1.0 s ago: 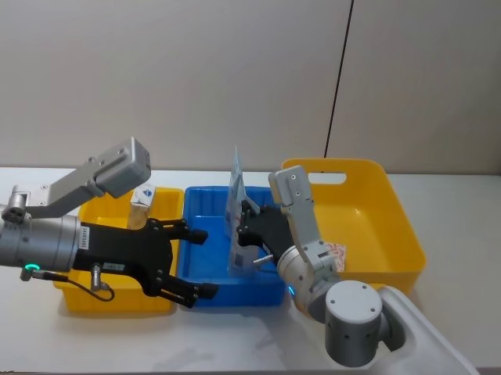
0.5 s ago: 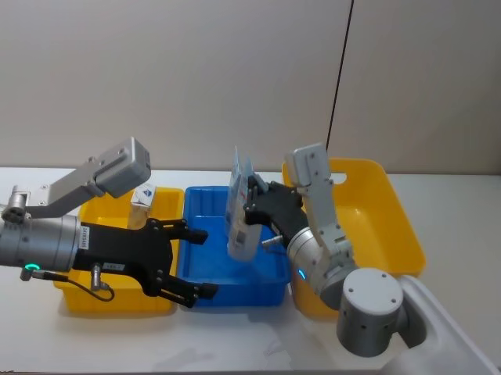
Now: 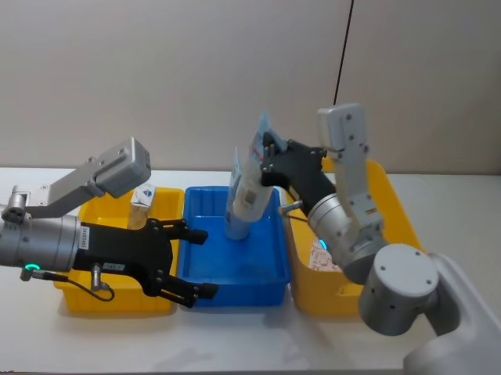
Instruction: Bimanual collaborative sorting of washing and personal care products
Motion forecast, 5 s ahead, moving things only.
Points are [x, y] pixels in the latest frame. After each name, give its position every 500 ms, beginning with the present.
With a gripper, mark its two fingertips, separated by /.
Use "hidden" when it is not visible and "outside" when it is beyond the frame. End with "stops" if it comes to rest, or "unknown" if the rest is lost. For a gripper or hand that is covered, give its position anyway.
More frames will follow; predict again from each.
white and light blue tube: [257, 170] [294, 160] [331, 149] [335, 157] [336, 166] [336, 174] [326, 189] [317, 203] stops
robot's right gripper: [268, 132]/[270, 132] [308, 110]/[310, 109] [347, 110]/[349, 110] [346, 125]/[348, 124] [342, 135]/[343, 135] [341, 135]/[351, 133] [325, 127]/[357, 121] [310, 126]/[360, 116] [315, 143]/[366, 130] [311, 167]/[362, 151] [307, 184]/[358, 165]

